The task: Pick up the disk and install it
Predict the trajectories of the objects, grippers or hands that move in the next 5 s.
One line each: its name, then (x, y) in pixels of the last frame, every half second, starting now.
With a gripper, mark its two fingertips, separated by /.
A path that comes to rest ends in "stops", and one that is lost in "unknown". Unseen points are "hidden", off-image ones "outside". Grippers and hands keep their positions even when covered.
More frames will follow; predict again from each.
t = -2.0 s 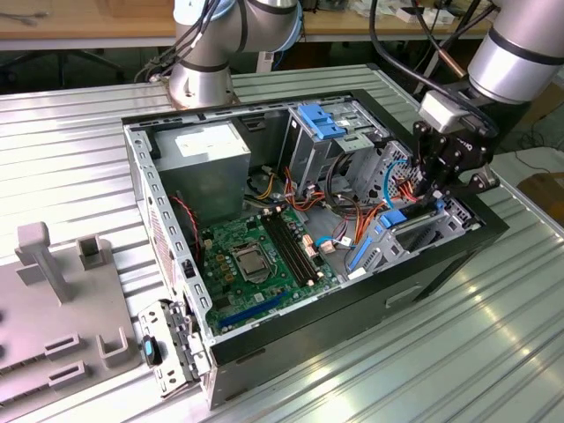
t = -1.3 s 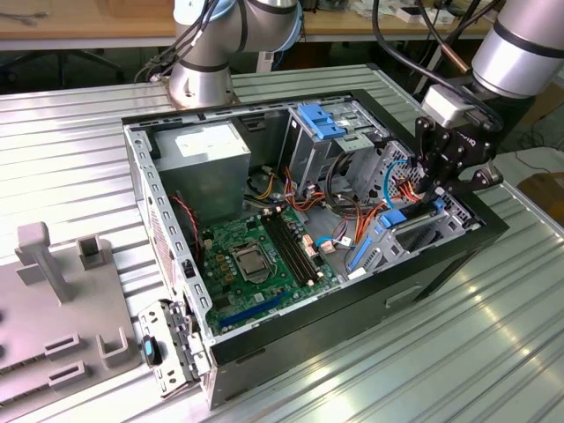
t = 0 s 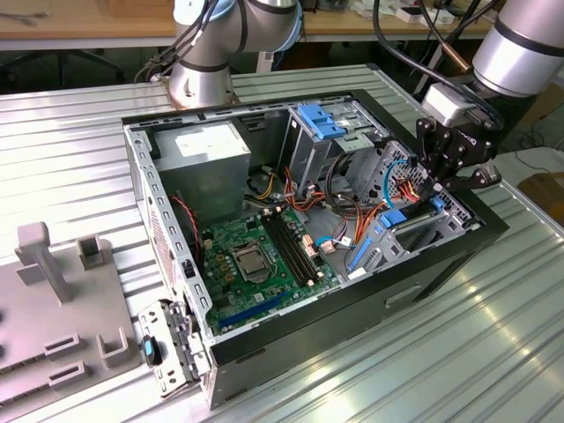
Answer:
gripper: (426, 194)/(426, 194) (426, 194)/(426, 194) (427, 193)/(427, 193) (430, 188)/(430, 189) (433, 182)/(434, 182) (436, 181)/(436, 181) (435, 178)/(435, 179) (432, 167)/(433, 167) (429, 160)/(429, 160) (425, 155)/(426, 156) (423, 152)/(423, 152)

